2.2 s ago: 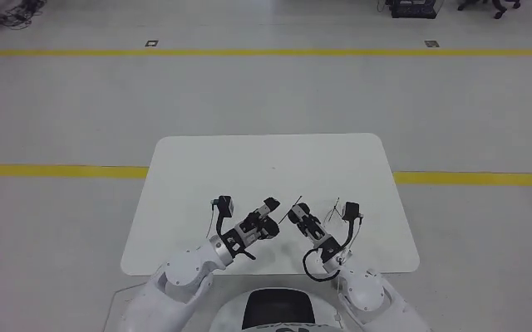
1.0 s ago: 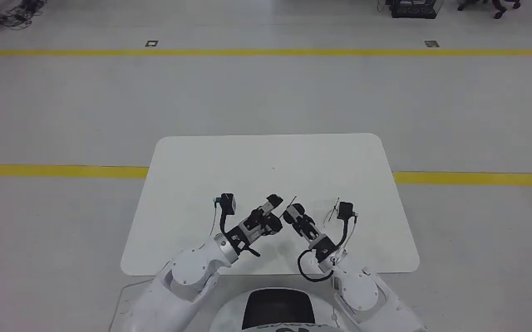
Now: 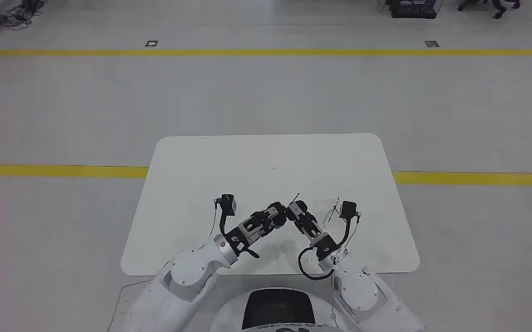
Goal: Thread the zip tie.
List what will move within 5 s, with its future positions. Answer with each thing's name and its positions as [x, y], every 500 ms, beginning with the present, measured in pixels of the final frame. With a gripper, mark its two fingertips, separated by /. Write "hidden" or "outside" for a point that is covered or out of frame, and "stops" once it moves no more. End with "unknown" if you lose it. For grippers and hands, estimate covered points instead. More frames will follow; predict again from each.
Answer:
black zip tie: [288, 207] [290, 206] [291, 205] [291, 205] [291, 205] [290, 205] [289, 205] [277, 207] [274, 211] [270, 228] [280, 250]
robot's left gripper: [282, 211]/[282, 206] [283, 211]/[283, 207] [284, 210]/[284, 209] [286, 212]/[286, 210] [287, 213]/[287, 211] [287, 215]/[288, 211] [287, 213]/[287, 213] [278, 216]/[278, 215] [272, 216]/[272, 215] [266, 234]/[266, 234] [273, 254]/[273, 253]
robot's right gripper: [290, 203]/[290, 203] [292, 202]/[292, 202] [293, 201]/[293, 201] [293, 201]/[293, 201] [293, 201]/[293, 201] [293, 201]/[293, 201] [293, 201]/[293, 201] [297, 201]/[296, 211] [301, 202]/[298, 216] [316, 220]/[303, 239] [312, 232]/[304, 250]

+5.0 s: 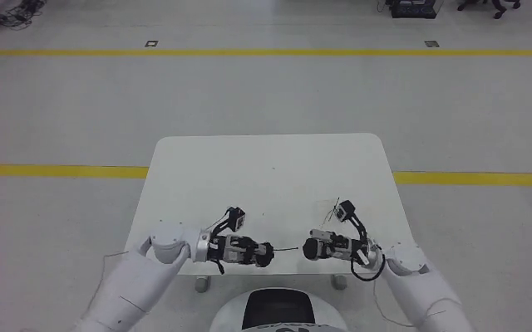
robot's left gripper: [273, 254]/[273, 253] [276, 255]/[276, 255] [276, 257]/[276, 256] [275, 258]/[275, 258] [275, 258]/[275, 258] [276, 259]/[276, 259] [276, 260]/[277, 258] [266, 270]/[278, 242] [271, 260]/[283, 231] [273, 261]/[285, 233] [274, 263]/[286, 235]
robot's right gripper: [312, 232]/[304, 250] [314, 238]/[303, 257] [314, 238]/[303, 257] [303, 246]/[299, 255] [299, 249]/[297, 255] [296, 253]/[296, 255] [296, 254]/[296, 254] [297, 252]/[296, 252] [293, 253]/[293, 253] stops

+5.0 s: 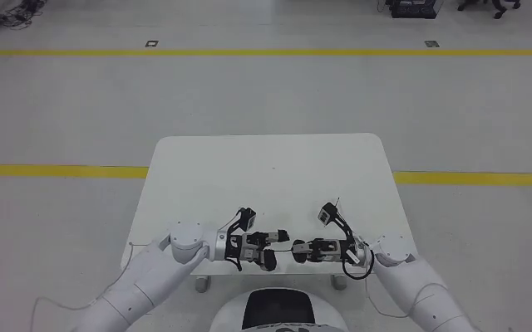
robot's left gripper: [274, 263]/[286, 235] [275, 264]/[287, 235] [275, 264]/[288, 236] [276, 264]/[288, 237] [279, 262]/[289, 240] [283, 259]/[289, 245] [285, 255]/[288, 248] stops

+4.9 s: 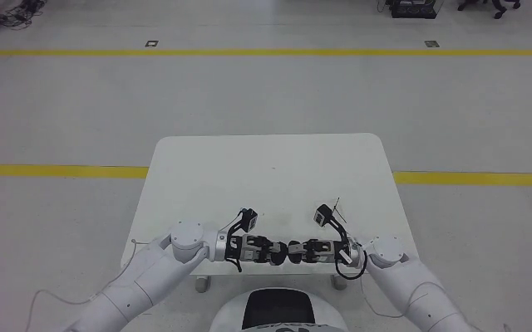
black zip tie: [274, 252] [274, 252] [274, 252] [271, 249] [267, 243] [262, 236] [259, 232] stops
robot's left gripper: [286, 253]/[287, 251] [286, 253]/[287, 252] [286, 253]/[286, 252] [284, 250]/[284, 250] [285, 248]/[285, 248] [273, 230]/[273, 230] stops
robot's right gripper: [286, 251]/[286, 251] [286, 251]/[286, 251] [286, 251]/[286, 252] [294, 239]/[291, 252] [302, 235]/[297, 255] [302, 235]/[297, 255] [306, 222]/[317, 232] [300, 224]/[323, 227] [300, 221]/[336, 221] [311, 217]/[352, 213] [308, 215]/[350, 216]

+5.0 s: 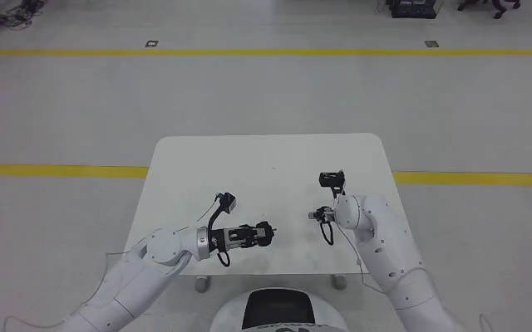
robot's right gripper: [308, 215]/[350, 216] [309, 211]/[350, 213] [311, 209]/[352, 215] [309, 209]/[350, 216] [312, 210]/[344, 217] [317, 211]/[342, 216] [320, 211]/[344, 216] [321, 213]/[344, 218] stops

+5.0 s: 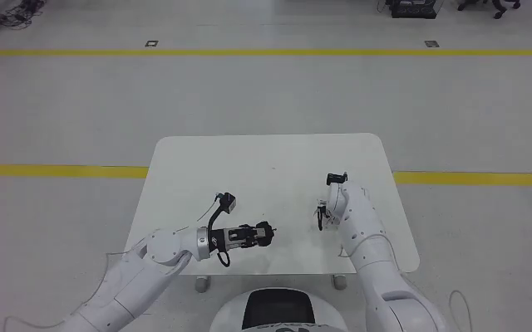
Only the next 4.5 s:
black zip tie: [334, 209] [334, 209] [334, 209] [334, 209] [334, 208] [331, 206] [327, 202] [314, 197] [310, 201] [303, 208]
robot's right gripper: [324, 214]/[343, 218] [328, 215]/[339, 217] [329, 213]/[339, 215] [330, 213]/[339, 215] [335, 213]/[335, 213] [332, 210]/[333, 210] [325, 203]/[325, 203] [311, 197]/[311, 197] [301, 200]/[302, 200] [294, 211]/[294, 211]

